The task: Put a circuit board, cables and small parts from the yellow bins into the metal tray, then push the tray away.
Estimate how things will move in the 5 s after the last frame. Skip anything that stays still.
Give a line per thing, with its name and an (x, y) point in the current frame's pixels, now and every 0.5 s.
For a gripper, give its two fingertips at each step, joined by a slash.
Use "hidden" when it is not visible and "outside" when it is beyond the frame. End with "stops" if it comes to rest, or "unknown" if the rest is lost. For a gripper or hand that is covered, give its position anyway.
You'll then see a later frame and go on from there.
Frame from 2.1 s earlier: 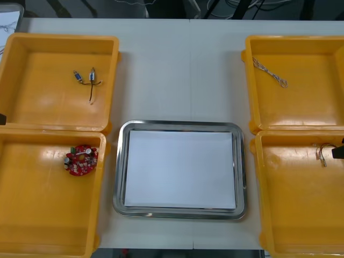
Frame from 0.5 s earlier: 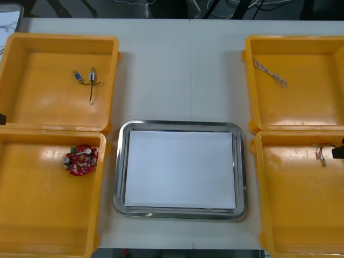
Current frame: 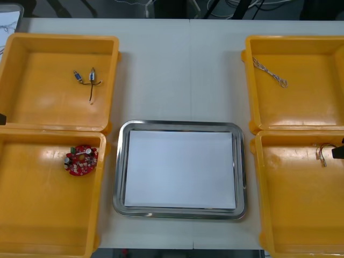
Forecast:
left gripper: (6, 117)/(5, 124) (6, 117)/(5, 124) (6, 117)/(5, 124) (6, 117)/(5, 124) (3, 115)/(10, 128) (16, 126)/(23, 141) (33, 136)/(38, 148) (54, 145)/(57, 153) (63, 149)/(64, 159) (70, 153)/(70, 163) (73, 152)/(72, 164)
right gripper: (333, 154)/(342, 141) (333, 154)/(342, 141) (333, 154)/(342, 141) (333, 154)/(342, 141) (333, 154)/(342, 141) (335, 150)/(343, 140) (330, 149)/(340, 138) (322, 155)/(330, 144) (318, 159)/(325, 148) (315, 162)/(322, 152) (317, 162)/(324, 152)

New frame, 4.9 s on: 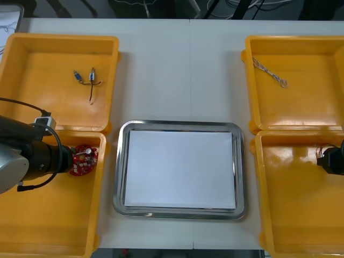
red round circuit board: (81, 160) (81, 160) (80, 161) (73, 164) (57, 171) (37, 183) (33, 183) (40, 191) stops
multicoloured wire harness: (329, 153) (329, 153) (329, 153) (329, 153) (329, 153) (331, 154) (331, 159) (330, 166) (326, 178) (324, 183) (322, 187)
left gripper: (73, 152)/(72, 164) (74, 151)/(73, 164) (75, 153)/(74, 163) (68, 157)/(68, 165) (52, 163)/(51, 172) (29, 176)/(28, 185) (25, 177)/(25, 186) (32, 185)/(32, 194) (35, 184)/(37, 195) (30, 175)/(33, 187) (24, 165)/(28, 178)
right gripper: (317, 162)/(324, 152) (318, 163)/(325, 154) (316, 165)/(323, 155) (314, 164)/(322, 155) (314, 162)/(322, 154) (319, 168)/(321, 156) (329, 171)/(330, 157) (330, 182)/(330, 167) (317, 198)/(318, 182) (314, 209)/(315, 192) (316, 217)/(316, 200)

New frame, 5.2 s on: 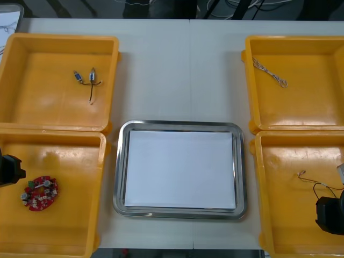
red round circuit board: (40, 193) (40, 193) (40, 193) (38, 195) (36, 196) (28, 190) (30, 172) (63, 159) (109, 154) (131, 172) (143, 183)
multicoloured wire harness: (321, 188) (324, 188) (327, 195) (323, 193) (319, 189) stops
left gripper: (21, 161)/(25, 174) (27, 163)/(31, 176) (35, 167)/(39, 181) (36, 173)/(38, 184) (35, 177)/(35, 185) (27, 172)/(26, 179) (30, 153)/(29, 160) (64, 140)/(62, 147) (111, 136)/(109, 143) (134, 156)/(132, 163) (145, 168)/(143, 174)
right gripper: (316, 221)/(317, 204) (318, 220)/(313, 209) (328, 226)/(321, 215) (337, 222)/(329, 213) (336, 197)/(338, 187) (339, 174)/(343, 167) (341, 165)/(343, 160) (337, 166)/(343, 161) (331, 171)/(342, 167) (321, 180)/(334, 171) (313, 183)/(328, 172)

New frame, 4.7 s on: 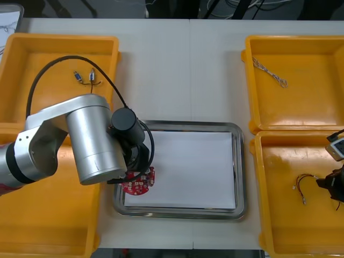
red round circuit board: (137, 178) (147, 186) stops
multicoloured wire harness: (319, 189) (319, 189) (319, 189) (318, 189) (316, 185) (324, 177) (329, 168) (315, 172) (296, 180) (273, 182) (260, 176)
left gripper: (139, 163)/(137, 169) (149, 171)/(147, 177) (150, 167)/(147, 179) (149, 157)/(144, 170) (131, 124)/(125, 139) (82, 103)/(62, 114) (57, 87)/(36, 96) (49, 74)/(29, 81) (61, 69)/(43, 78) (73, 69)/(56, 78) (83, 75)/(67, 84)
right gripper: (317, 183)/(332, 172) (310, 183)/(325, 172) (307, 184)/(322, 172) (309, 181)/(317, 173) (311, 175)/(315, 172) (328, 169)/(332, 165) (341, 162)/(342, 160) (320, 162)/(322, 158) (293, 169)/(296, 164) (266, 171)/(268, 166) (253, 165)/(254, 160)

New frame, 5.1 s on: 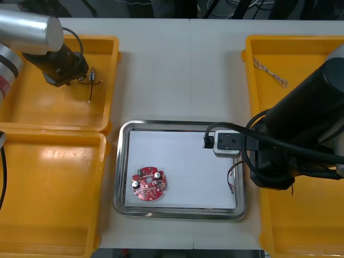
multicoloured wire harness: (257, 174) (236, 175) (216, 169) (218, 178) (211, 184) (204, 190) stops
small blue solenoid with black lead: (82, 79) (82, 79) (80, 80) (73, 81) (69, 81) (65, 81) (81, 104) (83, 110) (86, 111) (97, 117) (134, 138)
left gripper: (85, 77)/(69, 85) (84, 78)/(75, 83) (81, 77)/(75, 80) (73, 78)/(67, 82) (69, 78)/(63, 81) (66, 77)/(59, 81) (81, 98)/(74, 102) (83, 104)/(76, 108) (86, 105)/(79, 109) (97, 111)/(90, 114) (134, 133)/(128, 135)
right gripper: (250, 163)/(252, 159) (226, 164)/(227, 160) (205, 158)/(207, 153) (206, 167)/(209, 162) (200, 174)/(202, 169) (193, 182)/(196, 177) (194, 180)/(198, 171) (193, 182)/(200, 170) (213, 162)/(220, 149) (239, 138)/(247, 123) (284, 101)/(293, 84)

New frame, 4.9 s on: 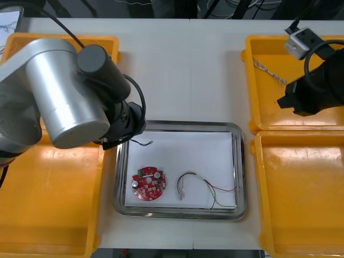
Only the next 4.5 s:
small blue solenoid with black lead: (132, 135) (142, 148) (146, 152) stops
left gripper: (132, 130)/(125, 133) (143, 142)/(137, 145) (147, 147)/(141, 148) (147, 146)/(140, 148) (145, 138)/(132, 142) (142, 130)/(124, 135) (119, 104)/(100, 109) (97, 79)/(76, 83) (87, 67)/(67, 72) (93, 71)/(75, 75)
right gripper: (278, 104)/(288, 88) (308, 86)/(314, 70) (313, 84)/(317, 66) (302, 75)/(306, 57) (293, 74)/(295, 57) (283, 73)/(285, 57) (280, 76)/(282, 61) (276, 79)/(279, 65) (272, 82)/(275, 68) (273, 81)/(275, 71)

